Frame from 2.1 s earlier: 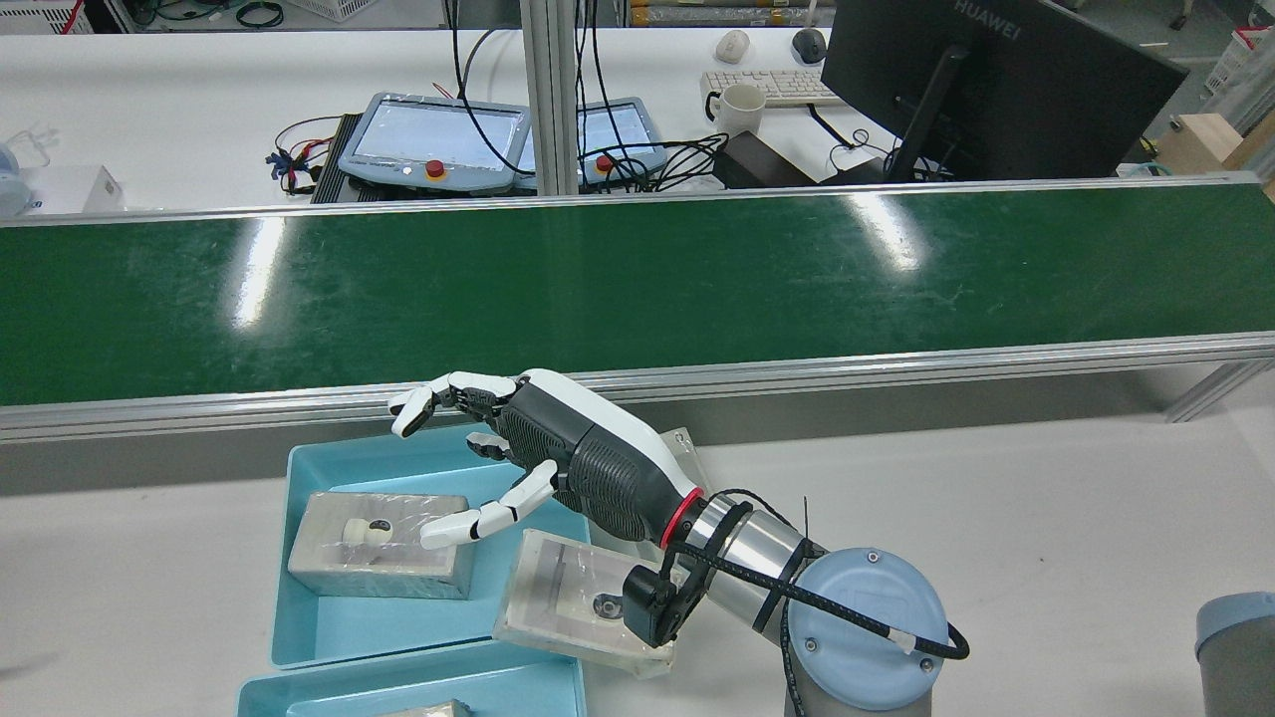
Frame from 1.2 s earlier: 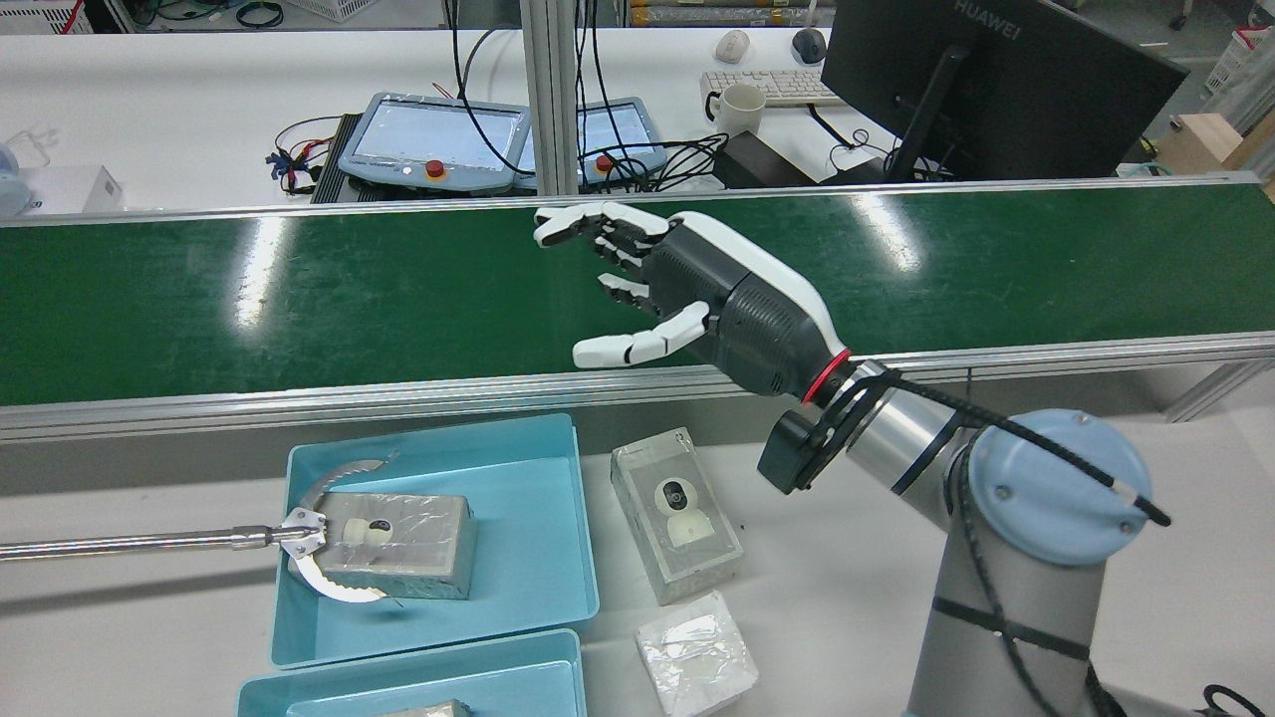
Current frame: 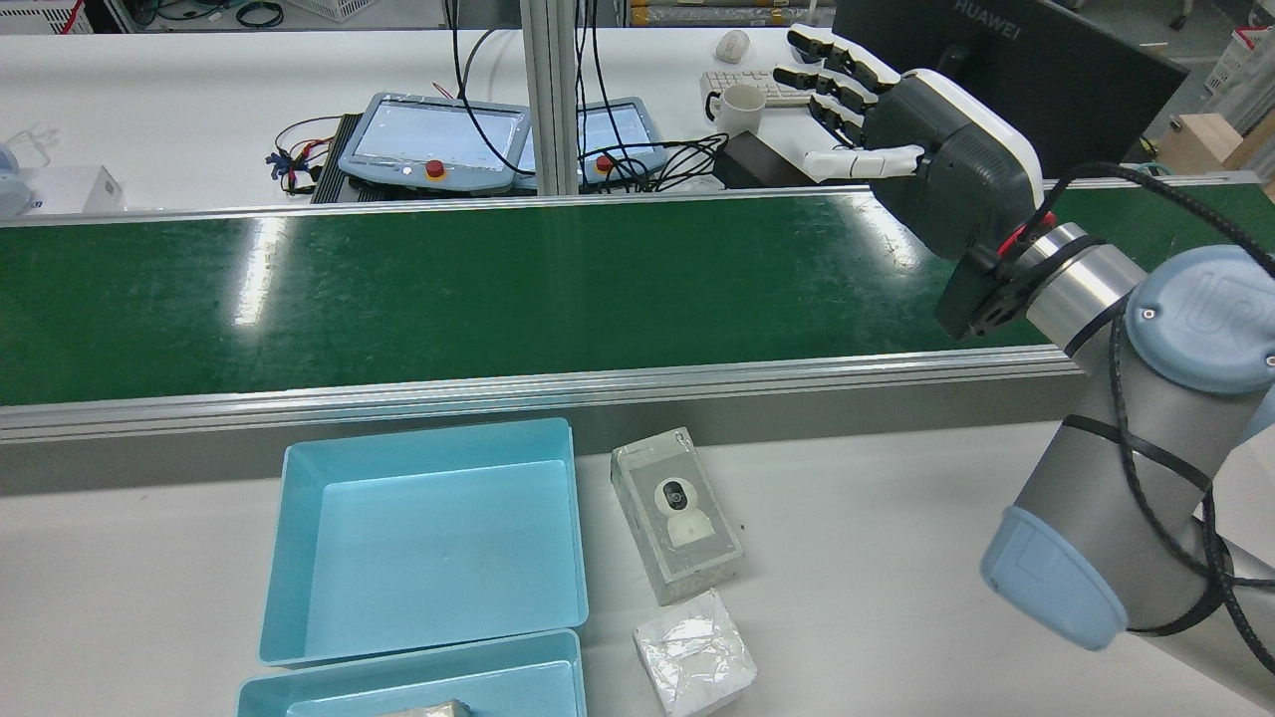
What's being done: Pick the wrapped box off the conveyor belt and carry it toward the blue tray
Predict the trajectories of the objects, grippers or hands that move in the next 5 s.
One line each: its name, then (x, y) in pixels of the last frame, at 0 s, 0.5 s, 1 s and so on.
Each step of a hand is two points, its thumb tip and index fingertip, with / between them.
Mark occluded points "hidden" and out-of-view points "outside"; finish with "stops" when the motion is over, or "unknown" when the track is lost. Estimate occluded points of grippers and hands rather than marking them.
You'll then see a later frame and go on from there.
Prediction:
white wrapped box: hidden (4, 279) (12, 263) (22, 253) (41, 246) (72, 242) (106, 238) (141, 236) (178, 234) (221, 232) (262, 231)
white wrapped box: (695, 655) (703, 647) (701, 649) (648, 649) hidden hidden hidden hidden hidden hidden hidden
grey wrapped box: (422, 711) (422, 711) (422, 711) (422, 711) (422, 711) (422, 711) (410, 710) (388, 707) hidden hidden hidden
metal reacher tool with claw: hidden (70, 667) (364, 665) (336, 680) hidden hidden (226, 702) (303, 707) hidden hidden hidden
five-fingered robot hand: (805, 165)/(789, 34) (807, 161)/(789, 40) (805, 159)/(787, 40) (802, 159)/(785, 43) (785, 184)/(771, 56) (770, 185)/(755, 67) (758, 180)/(745, 72) (752, 180)/(743, 69) (789, 138)/(749, 56) (853, 78)/(767, 41) (819, 133)/(763, 63)

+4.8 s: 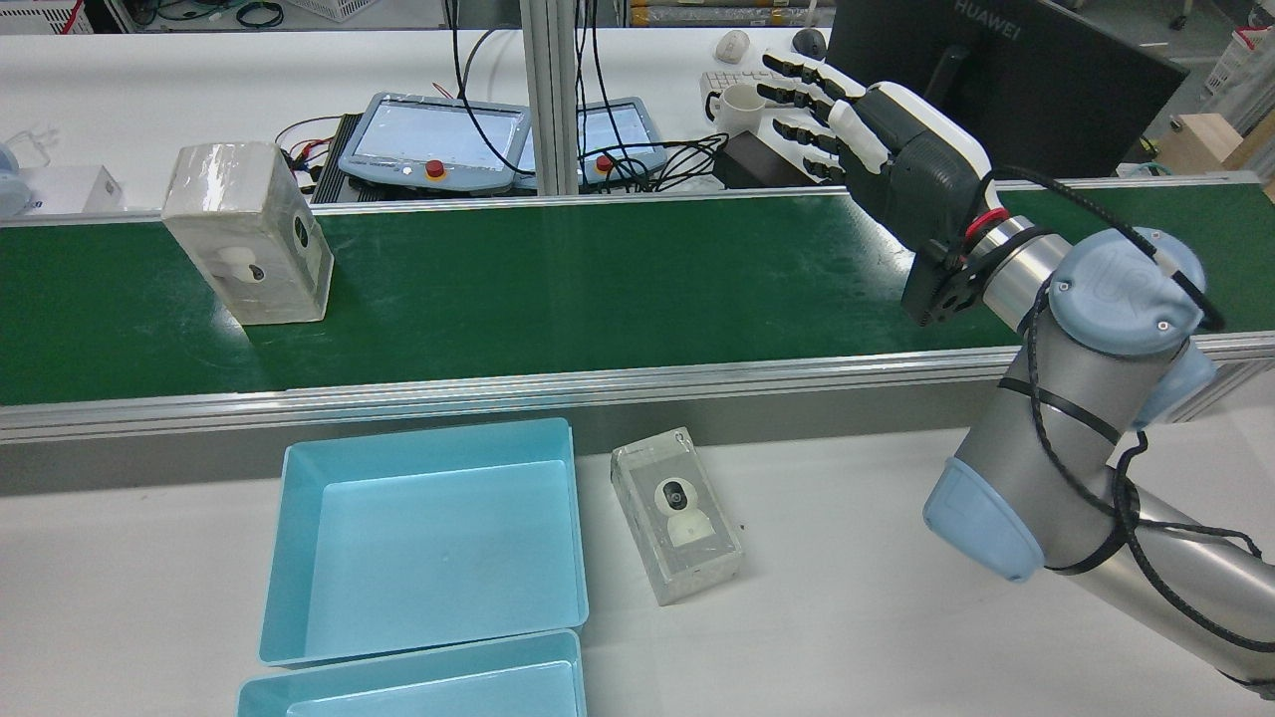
white wrapped box: (249, 231) (287, 230) (325, 228) (364, 227) (401, 225) (439, 225) (476, 224) (514, 222) (554, 220) (593, 219) (633, 217)
five-fingered robot hand: (837, 110)/(763, 56) (783, 182)/(762, 77) (754, 209)/(755, 83) (743, 205)/(745, 80) (743, 203)/(745, 80) (737, 199)/(739, 78) (713, 195)/(716, 76) (699, 195)/(700, 78) (692, 201)/(695, 86) (687, 209)/(690, 95) (684, 215)/(685, 105)

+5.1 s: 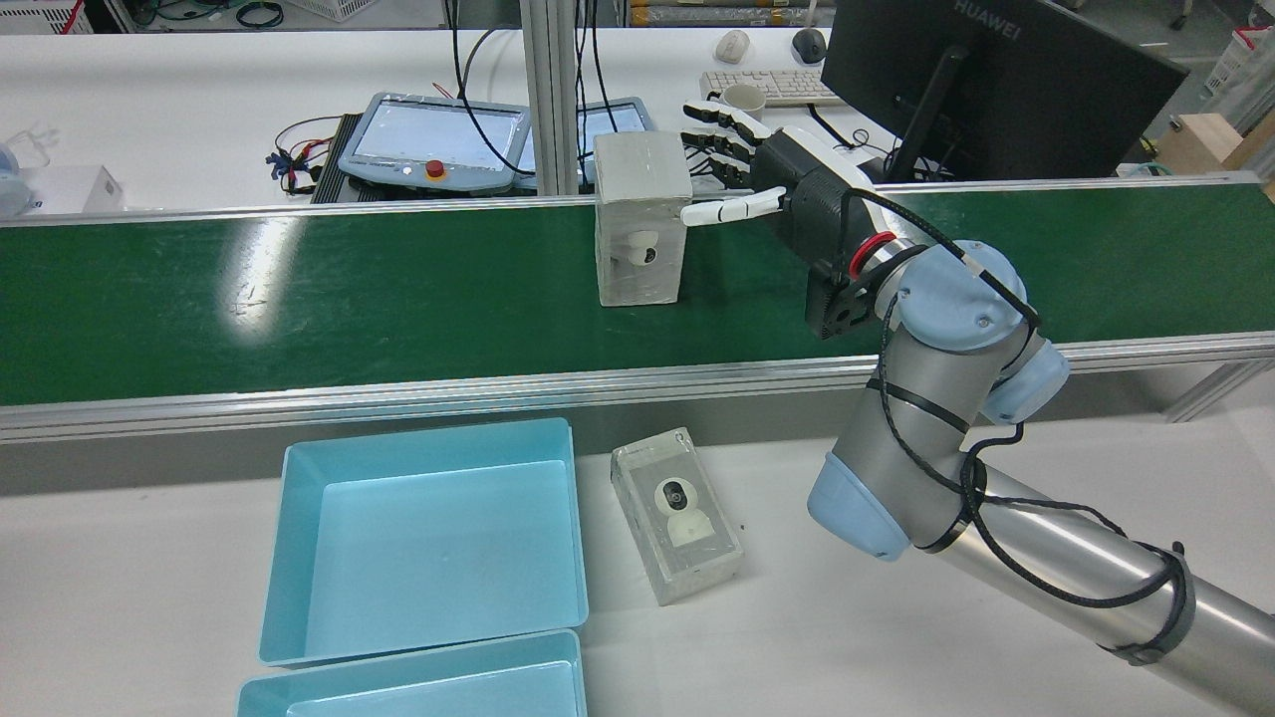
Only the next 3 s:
white wrapped box: (643, 217) (679, 215) (675, 207) (672, 199) (577, 267) (484, 339) (454, 450)
five-fingered robot hand: (683, 217)/(683, 108) (675, 225)/(673, 121) (675, 188)/(687, 112) (675, 150)/(701, 102) (579, 228)/(592, 153) (464, 375)/(459, 225) (425, 431)/(413, 236)

